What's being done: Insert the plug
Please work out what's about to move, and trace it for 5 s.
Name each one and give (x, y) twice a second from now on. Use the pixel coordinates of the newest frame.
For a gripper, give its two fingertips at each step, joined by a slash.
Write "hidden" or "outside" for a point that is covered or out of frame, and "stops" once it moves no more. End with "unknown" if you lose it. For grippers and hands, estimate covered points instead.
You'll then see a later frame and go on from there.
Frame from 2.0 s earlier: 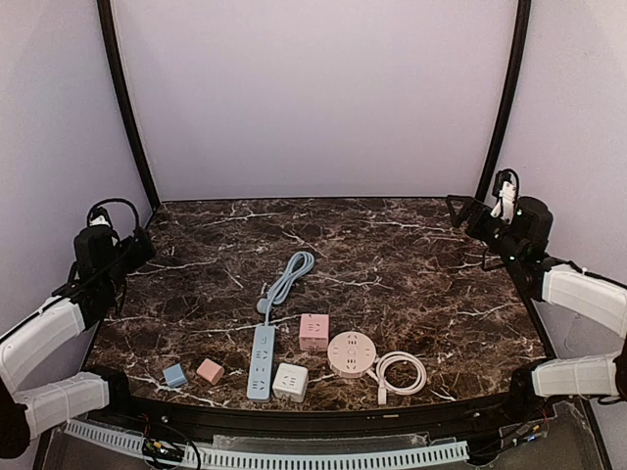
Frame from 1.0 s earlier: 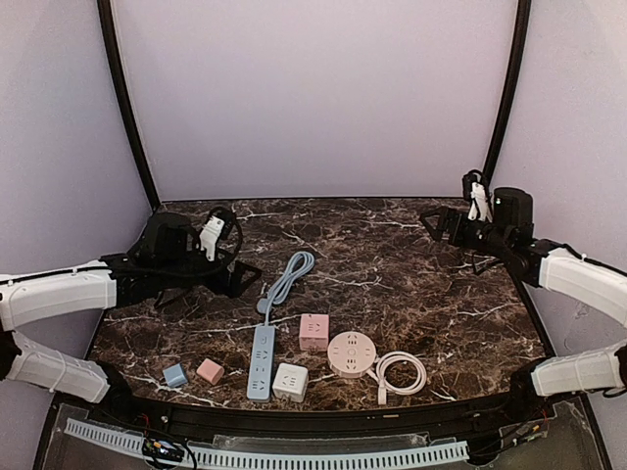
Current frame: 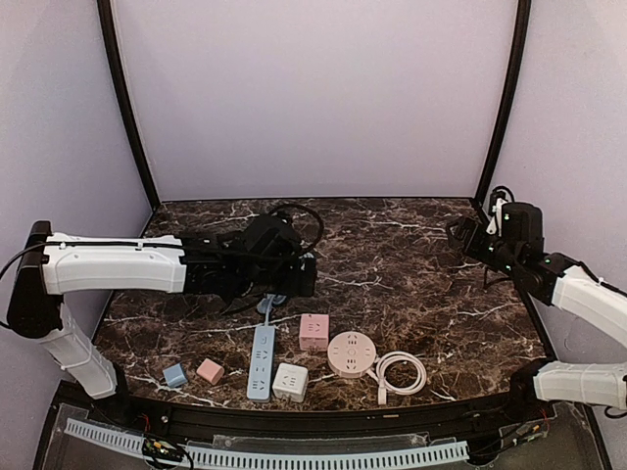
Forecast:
pink cube socket: (313, 332) (313, 332) (313, 332) (313, 332) (309, 331) hidden hidden (321, 306) (344, 287) (330, 279) (327, 293)
robot's left gripper: (272, 271)/(315, 275) (289, 315)/(332, 319) (291, 332)/(332, 336) (295, 333)/(331, 338) (295, 330)/(323, 337) (287, 330)/(317, 341) (291, 330)/(315, 339) (300, 310)/(322, 322) (329, 285)/(347, 301) (317, 276)/(324, 299) (318, 288)/(318, 314)
robot's right gripper: (447, 226)/(478, 240) (456, 229)/(486, 243) (453, 231)/(483, 245) (451, 231)/(481, 245) (449, 230)/(478, 244) (447, 231)/(475, 245) (444, 234)/(473, 247) (424, 237)/(450, 245) (408, 223)/(430, 223) (385, 231)/(390, 202) (340, 294)/(334, 252)

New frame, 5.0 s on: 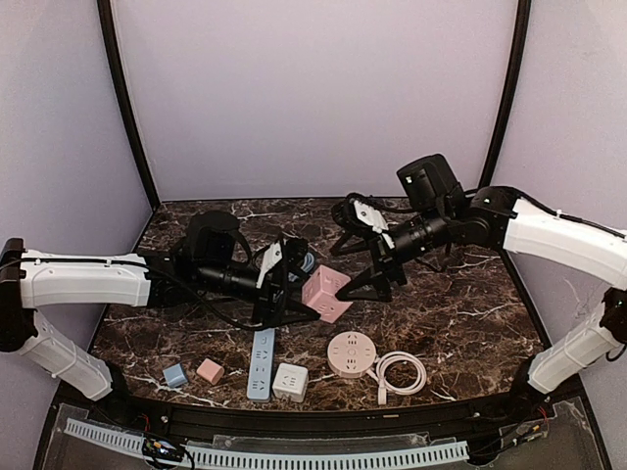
pink cube socket: (327, 294) (323, 297) (322, 297) (322, 298) (325, 296) (342, 283) (353, 269) (351, 271) (351, 274) stops
blue power strip: (262, 361) (262, 361) (262, 361) (262, 361) (262, 361) (262, 361) (262, 361) (262, 361) (266, 356) (274, 347) (284, 340)
robot's left gripper: (318, 288)/(317, 315) (315, 293)/(314, 320) (314, 292)/(314, 318) (314, 292)/(314, 319) (309, 288)/(311, 320) (248, 254)/(278, 273) (239, 289)/(272, 300) (247, 317)/(279, 332) (258, 307)/(274, 313) (277, 299)/(287, 304) (303, 288)/(313, 291)
robot's right gripper: (338, 297)/(332, 255) (328, 311)/(325, 275) (322, 316)/(321, 285) (322, 313)/(321, 288) (322, 314)/(320, 289) (342, 296)/(346, 271) (350, 283)/(358, 258) (346, 283)/(355, 259) (347, 286)/(355, 262) (346, 287)/(354, 263) (350, 286)/(359, 262)

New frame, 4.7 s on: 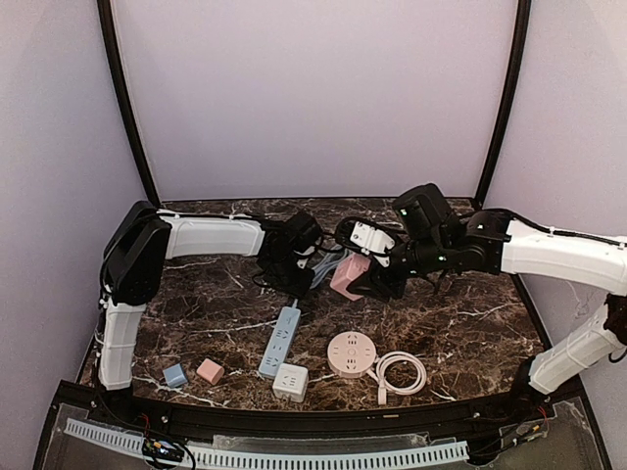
pink cube socket: (353, 276) (350, 275) (348, 275) (346, 275) (337, 278) (325, 288) (317, 303) (311, 316) (307, 317) stops
blue power strip: (280, 342) (288, 338) (296, 334) (301, 331) stops
robot's left gripper: (293, 292)/(303, 296) (310, 286)/(321, 290) (320, 285)/(343, 294) (313, 266)/(341, 276) (281, 250)/(311, 261) (224, 238)/(258, 248) (201, 249)/(238, 259) stops
robot's right gripper: (349, 288)/(358, 264) (351, 288)/(360, 264) (345, 286)/(354, 262) (343, 286)/(352, 263) (334, 283)/(344, 261) (317, 290)/(331, 273) (304, 303)/(319, 287) (304, 321)/(319, 306) (298, 323)/(313, 307) stops

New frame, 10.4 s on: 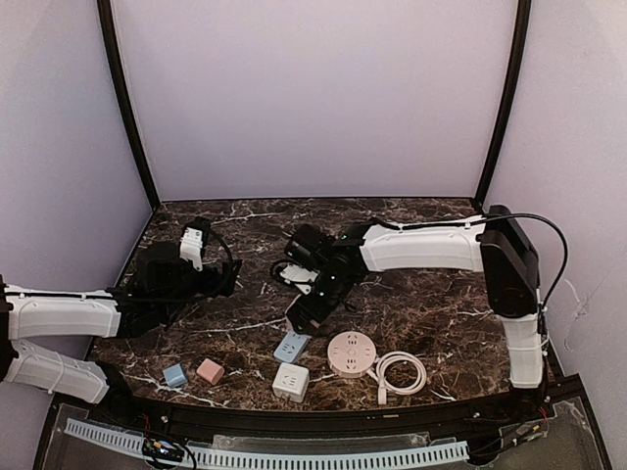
pink cube socket: (306, 316) (306, 316) (306, 316) (306, 316) (307, 314) (316, 304) (333, 290) (334, 289) (334, 289) hidden (334, 289)
blue power strip: (301, 331) (301, 331) (301, 331) (301, 331) (302, 329) (310, 319) (327, 306) stops
robot's left gripper: (205, 251)/(240, 262) (215, 258)/(248, 268) (260, 269)/(291, 284) (285, 297)/(315, 317) (296, 304)/(318, 320) (308, 294)/(329, 308) (327, 278)/(351, 294) (325, 272)/(357, 293) (243, 241)/(282, 253) (161, 247)/(199, 243) (148, 252)/(185, 246)
robot's right gripper: (298, 330)/(322, 303) (314, 290)/(344, 266) (354, 271)/(390, 255) (367, 272)/(405, 257) (370, 271)/(407, 256) (374, 267)/(411, 252) (383, 258)/(422, 244) (384, 258)/(423, 244) (347, 270)/(381, 247) (237, 364)/(259, 325) (207, 387)/(225, 355)

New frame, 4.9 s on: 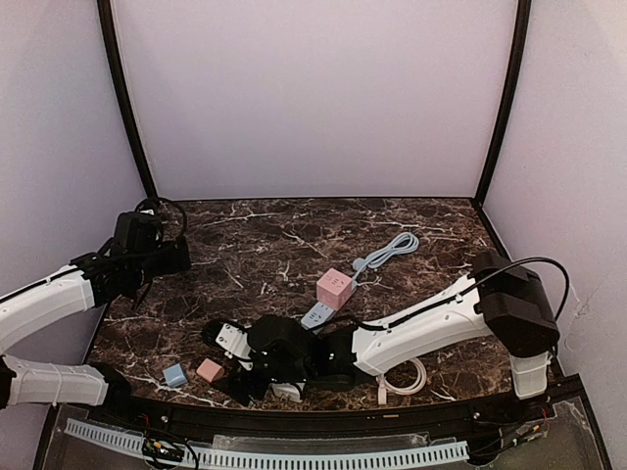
small pink plug: (210, 371) (210, 371) (210, 367) (210, 363) (213, 356) (273, 299) (312, 268) (317, 259) (313, 266) (307, 279) (307, 284)
robot's left gripper: (149, 253)/(186, 247) (147, 253)/(184, 246) (148, 252)/(184, 246) (149, 253)/(185, 247) (159, 251)/(193, 246) (181, 241)/(213, 242) (230, 234)/(259, 258) (260, 251)/(277, 293) (280, 261)/(290, 298) (297, 272)/(302, 302) (303, 280)/(305, 291)
robot's right gripper: (212, 386)/(230, 351) (198, 388)/(215, 360) (200, 383)/(215, 361) (206, 381)/(215, 368) (211, 368)/(220, 353) (266, 314)/(279, 300) (312, 274)/(326, 263) (320, 265)/(333, 256) (308, 281)/(320, 273) (303, 287)/(315, 279) (302, 292)/(314, 284)

